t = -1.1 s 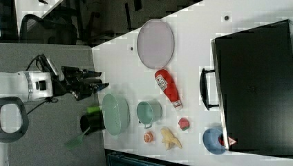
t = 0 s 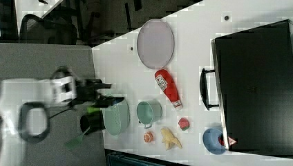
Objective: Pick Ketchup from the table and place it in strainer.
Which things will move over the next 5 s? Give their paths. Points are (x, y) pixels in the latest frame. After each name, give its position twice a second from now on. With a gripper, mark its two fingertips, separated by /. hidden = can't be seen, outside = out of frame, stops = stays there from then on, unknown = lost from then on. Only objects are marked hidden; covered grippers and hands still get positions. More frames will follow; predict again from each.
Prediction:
red ketchup bottle: (168, 88) (168, 88) (168, 88) (168, 88) (167, 87) (166, 87) (161, 89) (126, 91) (101, 96) (95, 109) (102, 111)
robot gripper: (124, 99)/(111, 86) (139, 94)/(128, 85) (153, 89)/(144, 84) (167, 85)/(159, 84) (169, 86)/(161, 86) (171, 88)/(164, 88) (169, 91)/(162, 91) (135, 93)/(129, 93) (110, 98)/(104, 98) (103, 112)/(97, 111) (108, 114)/(103, 114)

